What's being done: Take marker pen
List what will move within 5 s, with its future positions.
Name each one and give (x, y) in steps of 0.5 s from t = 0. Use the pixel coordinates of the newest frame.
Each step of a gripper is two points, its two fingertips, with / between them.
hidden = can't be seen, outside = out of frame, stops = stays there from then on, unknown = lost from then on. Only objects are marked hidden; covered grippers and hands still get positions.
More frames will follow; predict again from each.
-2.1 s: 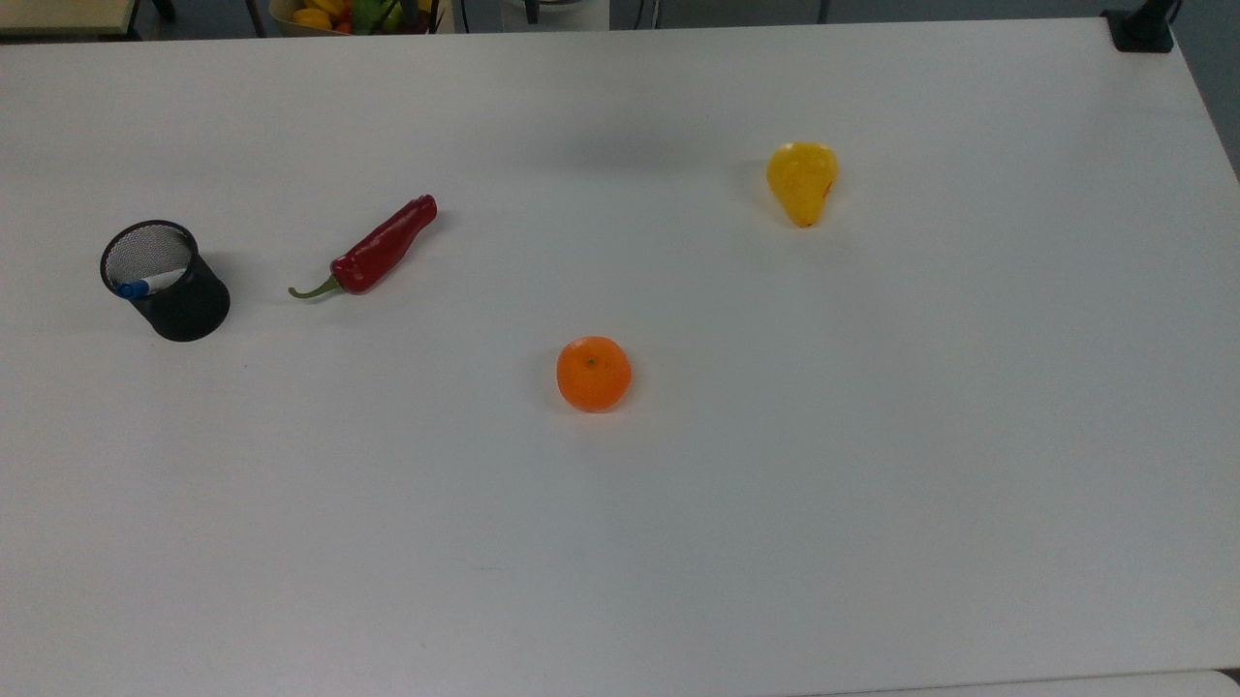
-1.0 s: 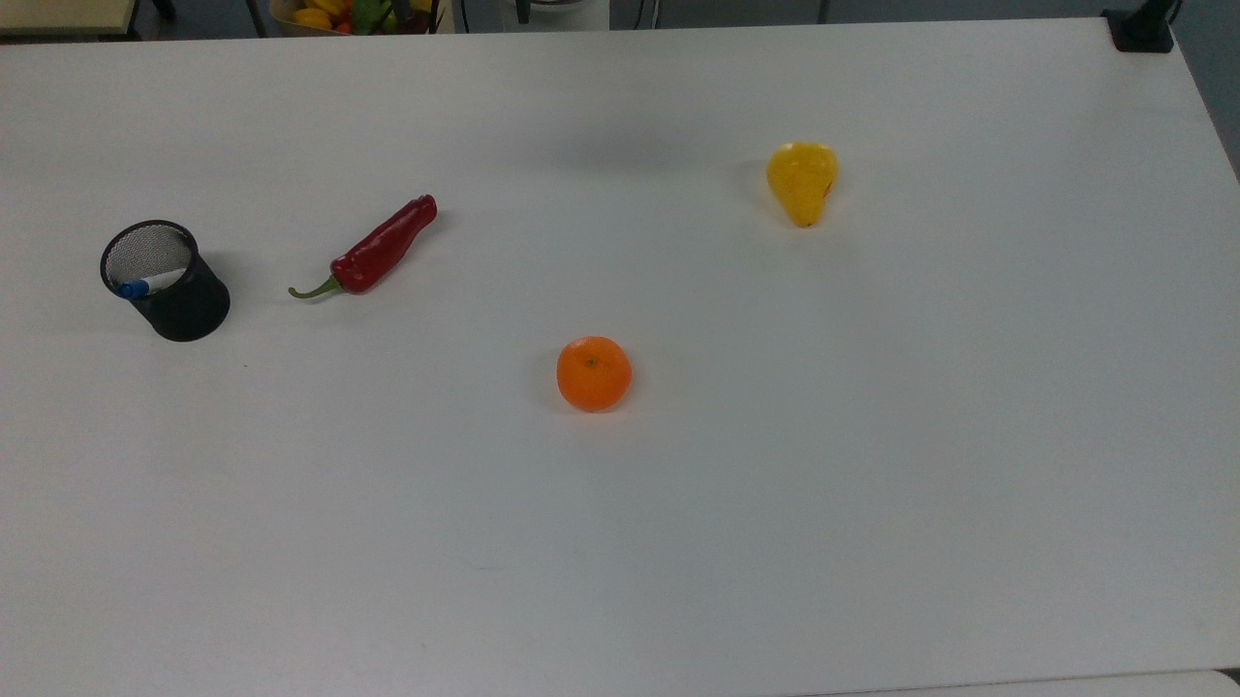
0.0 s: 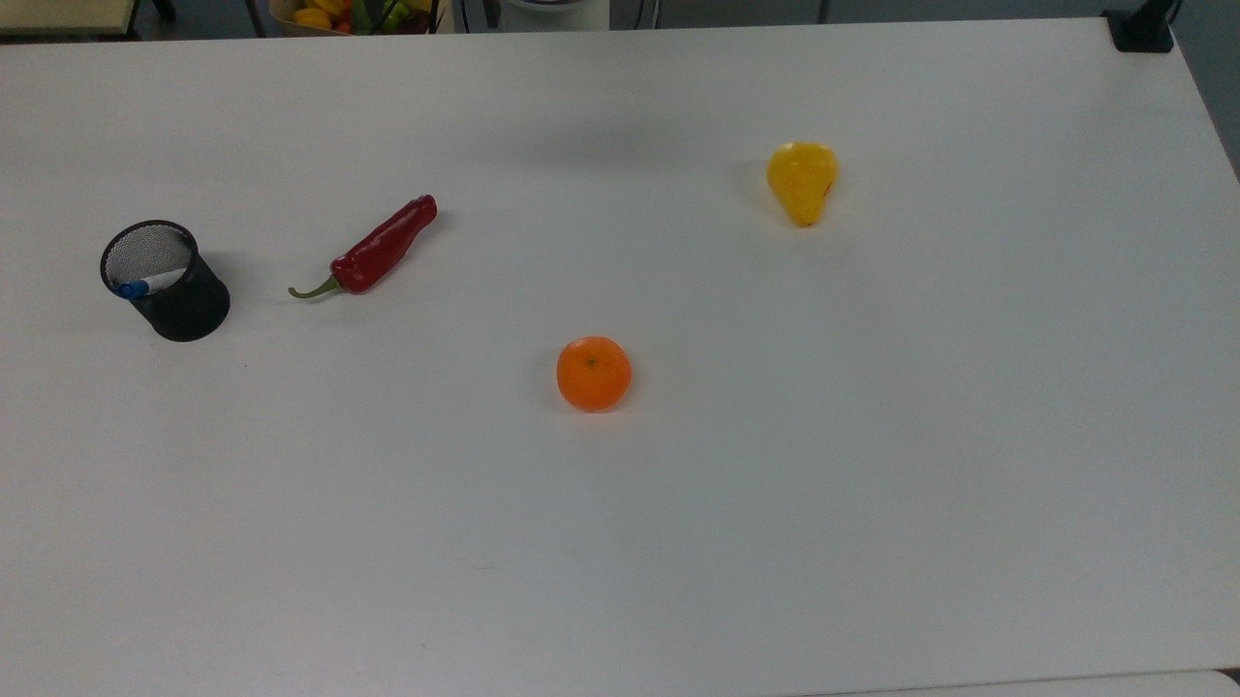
white marker pen with blue cap: (165, 281) (165, 281) (165, 281) (165, 281) (165, 281) (165, 281) (165, 281) (165, 281) (155, 284) (135, 266) (98, 212)
gripper: (383, 20)/(489, 25) (354, 22)/(462, 18) (281, 12)/(388, 8) (152, 35)/(255, 44) (48, 120)/(147, 146) (19, 201)/(113, 236) (59, 271)/(137, 301) (99, 296)/(152, 315) (119, 307)/(136, 313) (89, 286)/(106, 293) (39, 219)/(57, 226)

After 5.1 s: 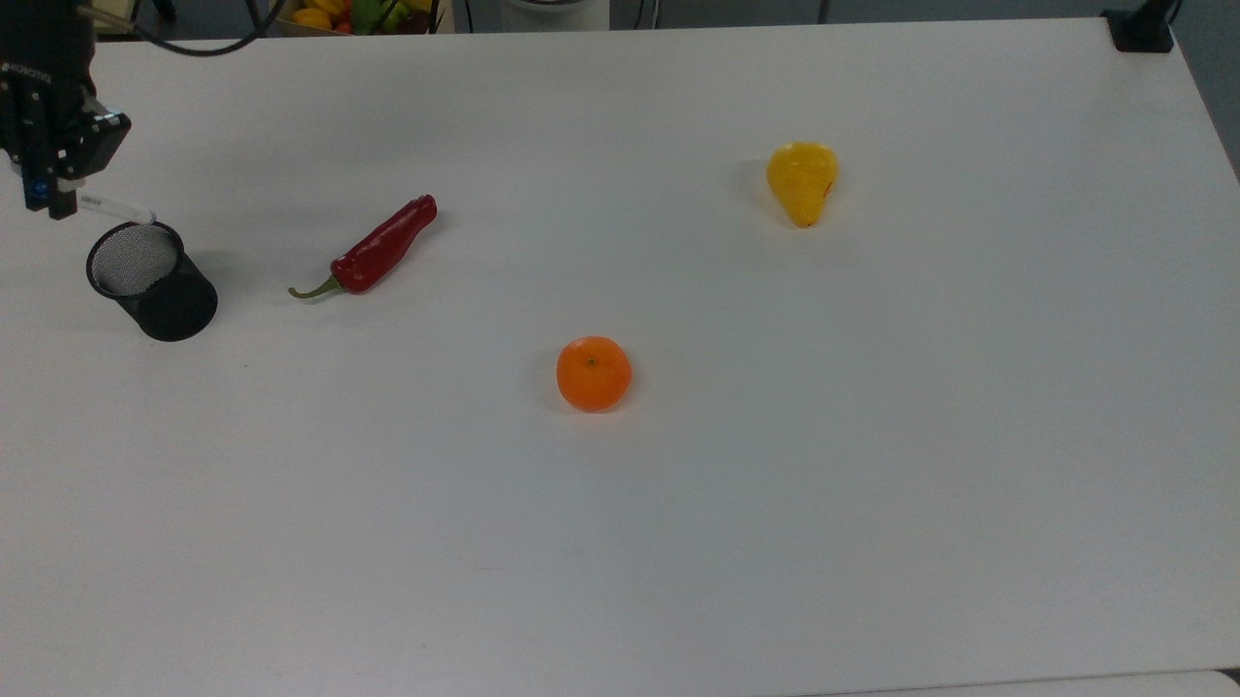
white marker pen with blue cap: (93, 203) (277, 159) (496, 143) (617, 138) (634, 164) (638, 190) (643, 209) stops
gripper: (45, 211)/(64, 218) (231, 175)/(250, 177) (488, 174)/(507, 174) (624, 173)/(641, 171) (628, 222)/(644, 222) (632, 253)/(647, 254) (632, 261)/(651, 262) (613, 259)/(671, 261) (589, 205)/(673, 214) (553, 82)/(649, 100) outside

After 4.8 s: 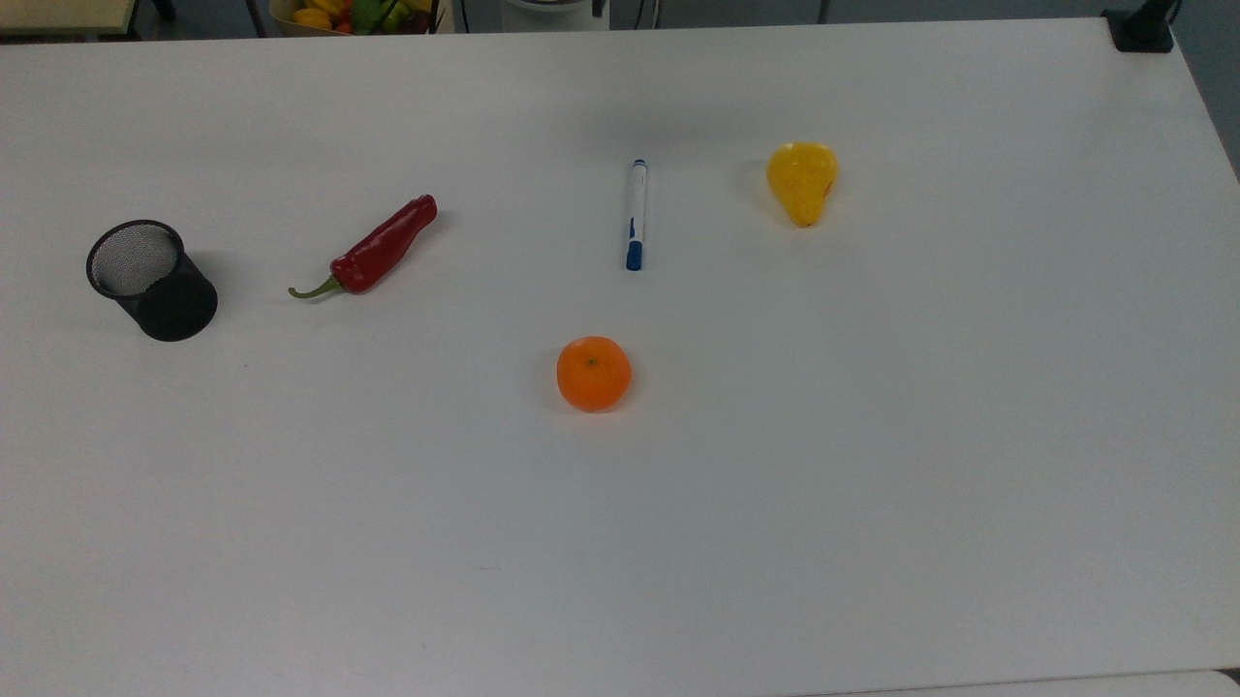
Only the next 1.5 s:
gripper: outside/(591, 8) outside (410, 10)/(519, 11) (429, 9)/(537, 13)

